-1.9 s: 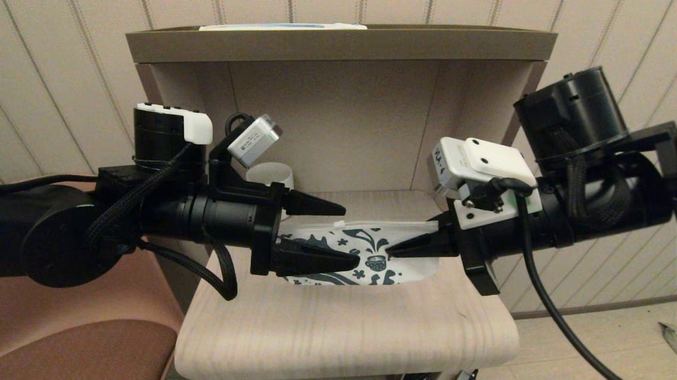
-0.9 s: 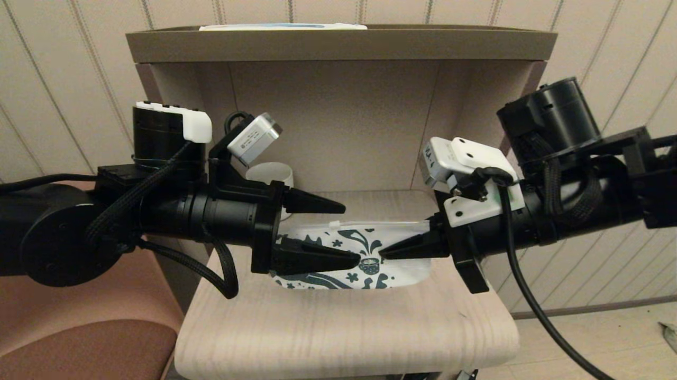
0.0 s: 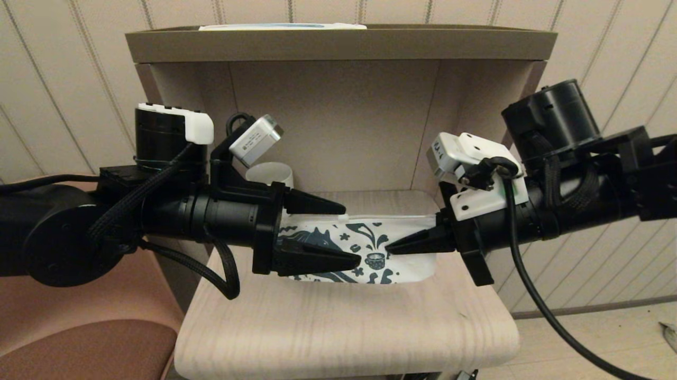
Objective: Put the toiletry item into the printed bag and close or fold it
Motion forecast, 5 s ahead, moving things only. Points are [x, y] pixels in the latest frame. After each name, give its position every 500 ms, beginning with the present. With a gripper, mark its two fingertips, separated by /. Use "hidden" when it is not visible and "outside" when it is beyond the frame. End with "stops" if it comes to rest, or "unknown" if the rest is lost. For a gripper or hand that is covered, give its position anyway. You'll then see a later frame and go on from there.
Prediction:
white zip bag with horse print: [351, 247] [351, 247] [349, 248] [346, 250] [352, 244] [375, 229] [402, 219] [421, 222] [427, 225] [425, 226] [421, 226]
robot's left gripper: [346, 212]/[361, 261] [345, 210]/[362, 259] [350, 223]/[355, 239] [352, 231]/[352, 233] [352, 234]/[353, 237] [352, 237]/[352, 239] [343, 230]/[343, 232] [333, 221]/[333, 223] [325, 213]/[325, 215] stops
robot's right gripper: [388, 249]/[388, 247] [387, 250]/[387, 247] [387, 247]/[387, 245] [387, 246]/[387, 243] [400, 231]/[400, 229] [423, 210]/[423, 208] [455, 199]/[455, 197] [477, 198]/[477, 196] [486, 202]/[486, 200] [483, 208]/[483, 206] [480, 209]/[480, 207]

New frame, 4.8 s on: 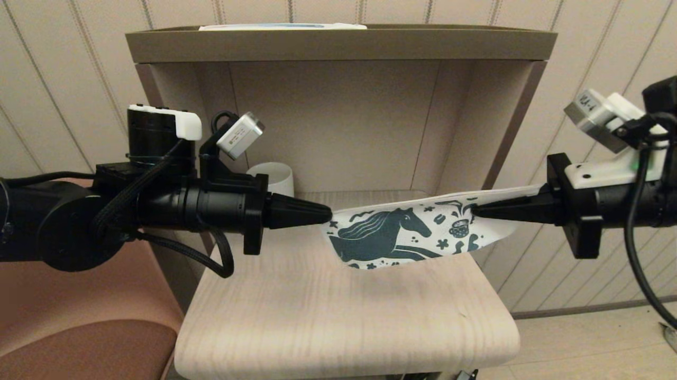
white zip bag with horse print: [423, 227] [417, 225] [411, 223] [402, 227] [382, 255] [378, 263] stops
robot's left gripper: [324, 212]/[324, 213] [320, 204]/[327, 223] [316, 190]/[327, 223] [308, 177]/[320, 215] [308, 177]/[320, 217] [308, 178]/[321, 218] [310, 185]/[314, 196] [266, 175]/[266, 176] [164, 179]/[164, 180] [12, 257]/[11, 258] outside
robot's right gripper: [480, 210]/[480, 208] [479, 209]/[479, 207] [471, 214]/[471, 212] [444, 208]/[444, 207] [419, 227]/[421, 209] [421, 214]/[425, 192] [434, 203]/[439, 179] [466, 195]/[470, 175] [553, 204]/[551, 174] [655, 259]/[643, 208] outside

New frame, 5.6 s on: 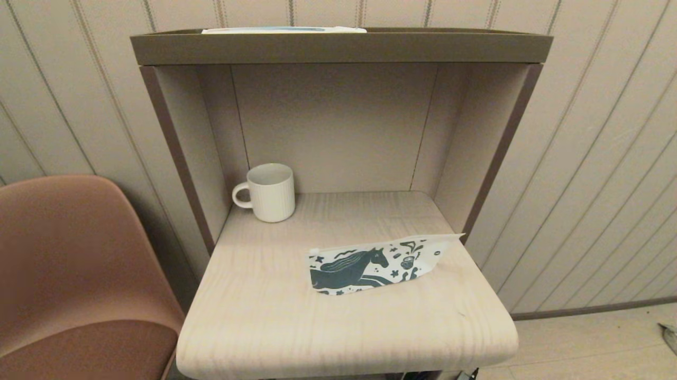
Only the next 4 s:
robot's right gripper: outside outside outside [647, 372]/[649, 371] outside outside stops

